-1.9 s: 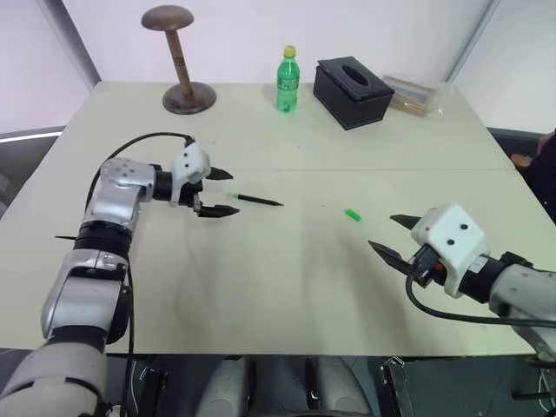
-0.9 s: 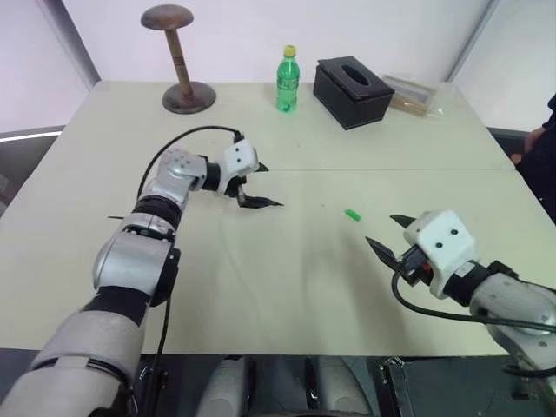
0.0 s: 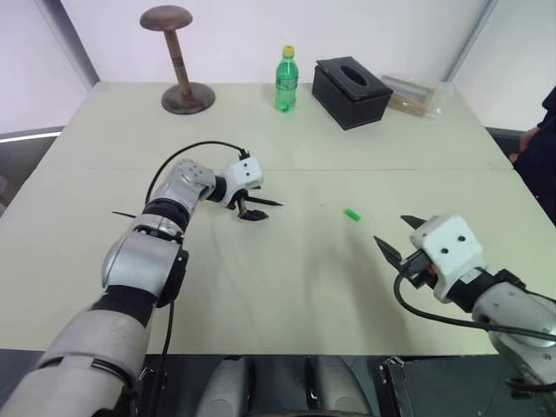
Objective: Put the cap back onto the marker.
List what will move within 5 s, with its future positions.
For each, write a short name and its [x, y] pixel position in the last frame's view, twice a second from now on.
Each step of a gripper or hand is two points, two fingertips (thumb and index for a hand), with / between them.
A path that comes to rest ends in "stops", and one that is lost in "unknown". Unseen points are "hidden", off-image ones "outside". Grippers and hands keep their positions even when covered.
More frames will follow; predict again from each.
black marker: [255, 200] [253, 203] [250, 215] [249, 219] [251, 218] [254, 216] [256, 214] [257, 209] [255, 206] stops
left gripper: [268, 216]/[261, 188] [266, 211]/[262, 199] [261, 221]/[260, 212] [258, 228]/[260, 216] [260, 226]/[261, 215] [262, 222]/[262, 214] [265, 217]/[264, 212] [266, 212]/[266, 207] [265, 209]/[265, 204] stops
right gripper: [374, 235]/[400, 216] [376, 237]/[402, 217] [372, 236]/[398, 217] [369, 237]/[395, 217] [370, 237]/[395, 217] [373, 237]/[397, 218] [375, 237]/[399, 218] [364, 225]/[383, 208] [348, 217]/[362, 202] [344, 219]/[357, 207] [347, 219]/[355, 212]

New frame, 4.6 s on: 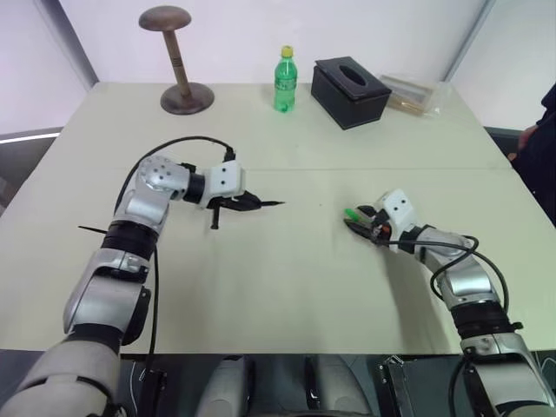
black marker: [252, 204] [253, 206] [277, 204] [285, 206] [285, 206] [283, 208] [284, 208] stops
green marker cap: [353, 215] [354, 217] [337, 211] [328, 213] [325, 214] [332, 213] [330, 212] [328, 214] [328, 215] [325, 216] [321, 215]
left gripper: [261, 207]/[261, 202] [263, 209]/[262, 204] [285, 207]/[286, 202] [293, 210]/[294, 205] [294, 210]/[295, 205] [291, 213]/[292, 207] [292, 213]/[293, 207] stops
right gripper: [343, 220]/[356, 208] [348, 219]/[354, 213] [333, 215]/[337, 206] [323, 216]/[327, 208] [321, 217]/[325, 208] [328, 216]/[331, 208] [326, 215]/[329, 207] [324, 216]/[328, 208] [323, 219]/[327, 210] [321, 219]/[325, 211] [317, 219]/[320, 210]

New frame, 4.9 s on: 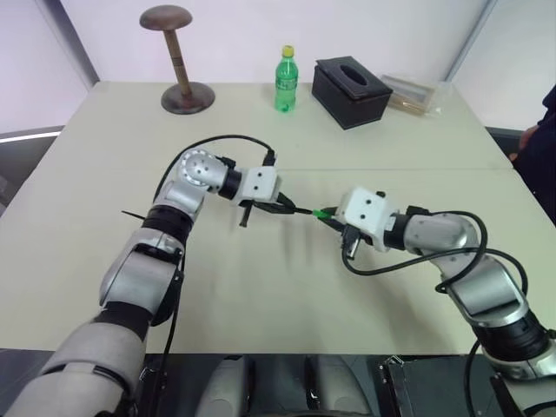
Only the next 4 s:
black marker: [288, 208] [289, 209] [288, 209] [288, 207] [289, 207] [280, 205] [258, 205] [231, 225] [224, 234]
green marker cap: [321, 215] [319, 216] [316, 217] [314, 213] [317, 212] [306, 206] [277, 197] [249, 211] [243, 218]
left gripper: [295, 213]/[296, 207] [295, 215]/[297, 208] [293, 215]/[295, 208] [293, 211]/[295, 206] [296, 211]/[298, 205] [286, 208]/[287, 202] [260, 210]/[257, 204] [239, 228]/[232, 222] [242, 234]/[223, 220]
right gripper: [317, 218]/[321, 209] [315, 221]/[318, 212] [313, 221]/[315, 212] [310, 216]/[314, 208] [310, 221]/[315, 203] [320, 234]/[332, 203] [326, 242]/[343, 205] [320, 242]/[339, 205] [315, 245]/[334, 207]
human hand on the right: [520, 138]/[520, 151] [520, 138]/[520, 151] [520, 138]/[520, 151] [520, 138]/[520, 152] [525, 152]/[527, 166] [538, 154]/[539, 167] [534, 147]/[535, 160] [524, 144]/[523, 157] [519, 142]/[518, 155]

